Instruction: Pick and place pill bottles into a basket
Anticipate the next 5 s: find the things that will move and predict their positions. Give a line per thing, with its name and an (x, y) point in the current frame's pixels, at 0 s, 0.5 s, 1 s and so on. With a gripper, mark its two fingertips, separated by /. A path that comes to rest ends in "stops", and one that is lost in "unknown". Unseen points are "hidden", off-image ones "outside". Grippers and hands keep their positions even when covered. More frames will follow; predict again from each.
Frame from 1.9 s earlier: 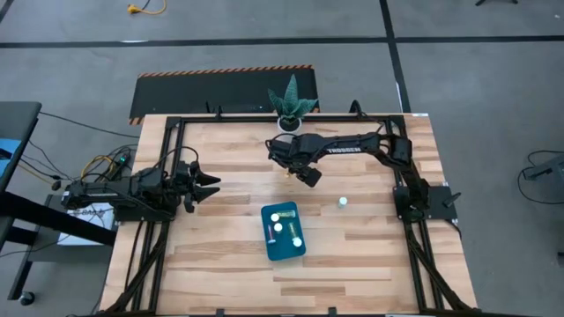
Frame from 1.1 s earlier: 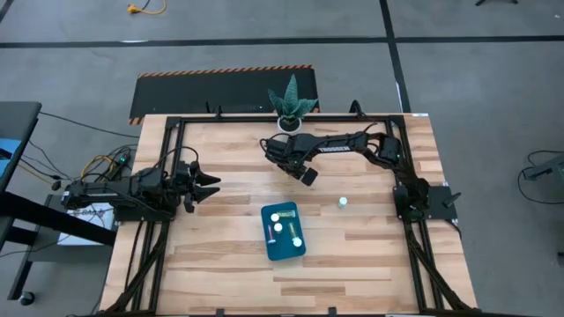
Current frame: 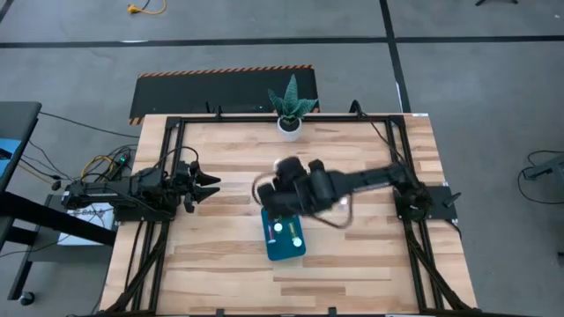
amber pill bottle with white cap: (279, 168) (290, 203) (265, 201) (263, 192) (247, 196) (246, 187) (243, 182) (241, 180) (241, 180) (241, 178) (249, 199)
robot's left gripper: (220, 181)/(219, 189) (219, 174)/(218, 181) (216, 165)/(215, 169) (215, 163)/(215, 166) (223, 173)/(223, 181) (238, 171)/(237, 181) (241, 175)/(239, 184) (242, 173)/(241, 182) (242, 174)/(241, 179) (242, 172)/(241, 177) (244, 189)/(243, 194)
robot's right gripper: (278, 172)/(283, 170) (286, 201)/(291, 198) (261, 203)/(266, 200) (258, 193)/(263, 190) (242, 198)/(247, 195) (242, 188)/(246, 184) (238, 181)/(242, 178) (237, 181)/(242, 178) (237, 182)/(242, 179) (238, 192)/(249, 182) (280, 203)/(297, 191)

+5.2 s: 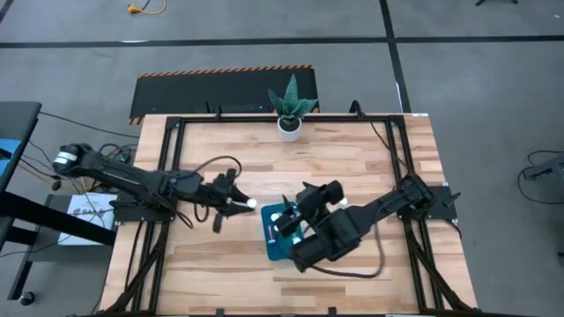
amber pill bottle with white cap: (252, 207) (275, 230) (284, 241) (285, 243) stops
robot's left gripper: (254, 201)/(253, 206) (279, 226)/(278, 232) (290, 239)/(289, 244) (289, 240)/(289, 245) (289, 239)/(289, 244) (288, 237)/(289, 246) (287, 221)/(288, 231) (239, 197)/(238, 206) (220, 198)/(217, 206) (215, 203)/(212, 210) (215, 202)/(213, 210)
robot's right gripper: (285, 194)/(303, 182) (287, 190)/(304, 177) (287, 188)/(304, 176) (286, 187)/(304, 174) (286, 187)/(304, 174) (286, 187)/(304, 174) (287, 190)/(304, 176) (291, 197)/(307, 183) (293, 180)/(311, 169) (293, 176)/(312, 168) (320, 179)/(337, 170)

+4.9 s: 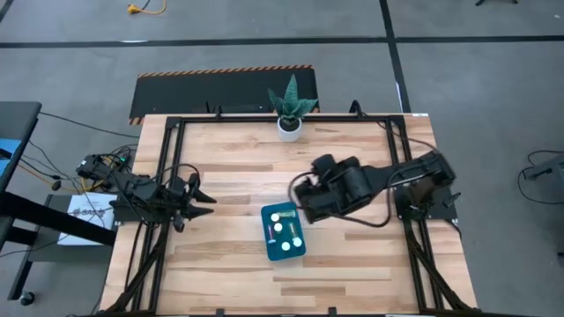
robot's right gripper: (307, 176)/(324, 167) (354, 195)/(370, 189) (346, 198)/(359, 189) (340, 206)/(351, 196) (336, 212)/(345, 200) (339, 209)/(344, 202) (331, 197)/(334, 193) (301, 209)/(302, 204) (289, 232)/(290, 227) (287, 234)/(287, 229) (282, 231)/(283, 224)

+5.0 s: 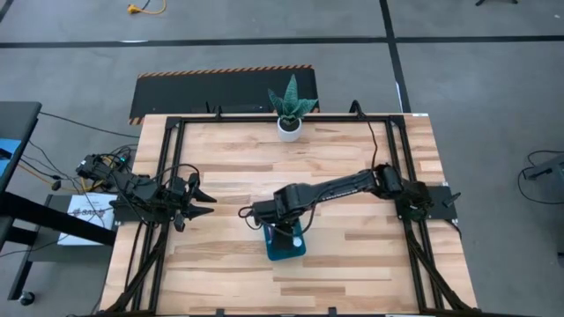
robot's right gripper: (282, 231)/(283, 224) (275, 227)/(278, 218) (281, 189)/(284, 180) (344, 183)/(344, 174) (370, 186)/(367, 178) (368, 196)/(365, 191) (365, 197)/(363, 191) (354, 196)/(353, 191) stops

